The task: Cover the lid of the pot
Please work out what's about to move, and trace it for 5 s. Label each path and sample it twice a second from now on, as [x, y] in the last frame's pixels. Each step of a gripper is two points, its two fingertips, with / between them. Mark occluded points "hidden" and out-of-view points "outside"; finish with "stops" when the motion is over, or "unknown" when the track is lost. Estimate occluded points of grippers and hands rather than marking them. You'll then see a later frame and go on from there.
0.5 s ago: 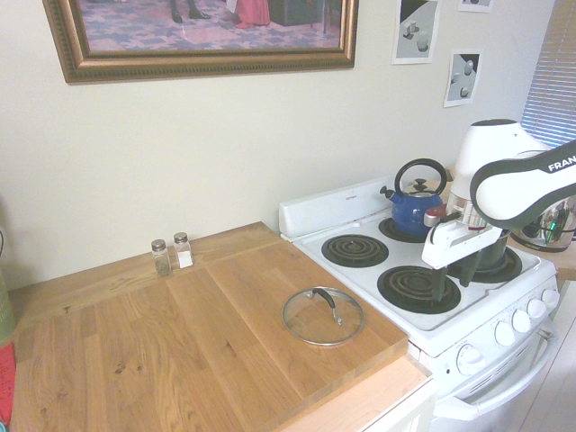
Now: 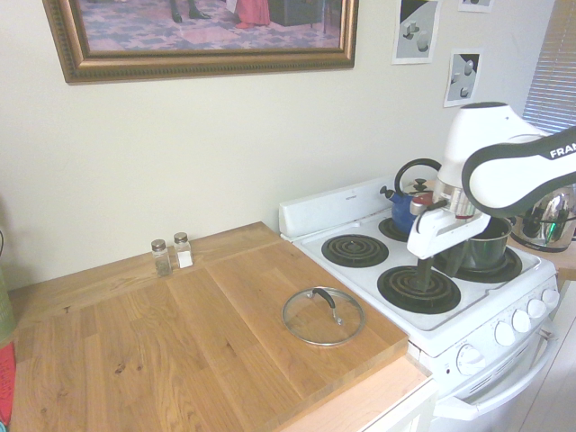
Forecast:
glass pot lid: [323, 315] [323, 315] [323, 315] [323, 315] [323, 315] [323, 314] [335, 296] [396, 236] [476, 213] [481, 222] [482, 221]
white robot gripper with black fingers: [421, 292]/[449, 278] [384, 302]/[414, 288] [347, 313]/[380, 298] [313, 323]/[347, 307] [320, 319]/[340, 309] [326, 313]/[335, 309] [339, 292]/[347, 289] [401, 231]/[408, 229] [478, 206]/[485, 205] [483, 215]/[491, 214] [481, 217]/[490, 216]

